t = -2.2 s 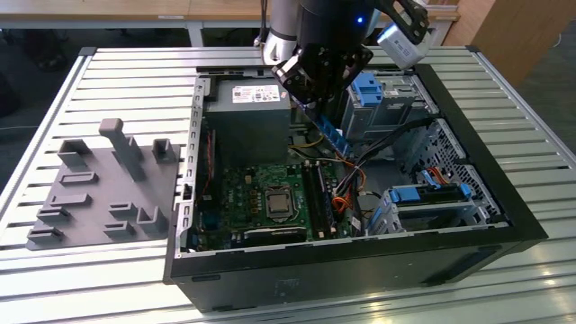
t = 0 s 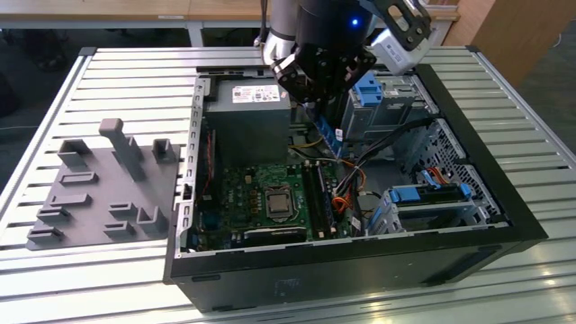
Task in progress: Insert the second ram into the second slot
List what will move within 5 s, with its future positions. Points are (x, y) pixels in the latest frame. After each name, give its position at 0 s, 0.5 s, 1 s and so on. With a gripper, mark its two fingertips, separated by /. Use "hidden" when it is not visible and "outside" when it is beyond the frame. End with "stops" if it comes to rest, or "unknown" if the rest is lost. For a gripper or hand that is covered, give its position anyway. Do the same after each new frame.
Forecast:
blue RAM stick: (322, 129) (322, 130) (321, 132) (321, 133) (320, 134) (320, 135) (320, 136) (320, 137) (320, 138) stops

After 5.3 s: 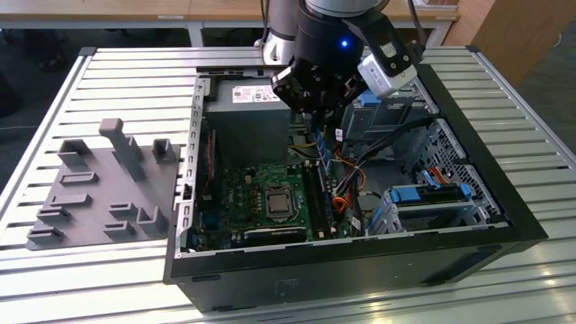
blue RAM stick: (320, 142) (320, 143) (320, 144) (319, 148) (319, 151) stops

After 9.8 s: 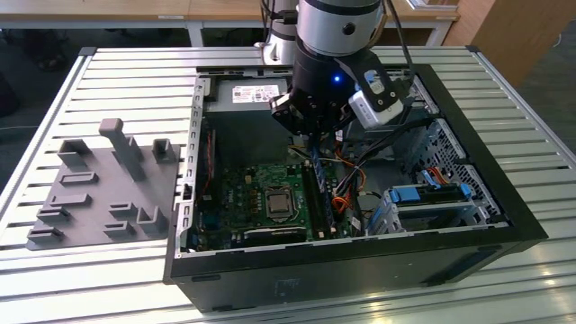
blue RAM stick: (318, 164) (317, 166) (317, 168) (317, 170) (317, 172) (317, 174) (317, 175) (317, 177) (316, 180) (316, 182) (316, 184)
gripper: (314, 147)/(312, 147) (314, 149)/(311, 149) (313, 151)/(311, 151) (313, 153)/(311, 153) (313, 154)/(311, 154) (313, 156)/(310, 156) (313, 158)/(310, 158) (313, 161)/(310, 161) (312, 164)/(310, 164) stops

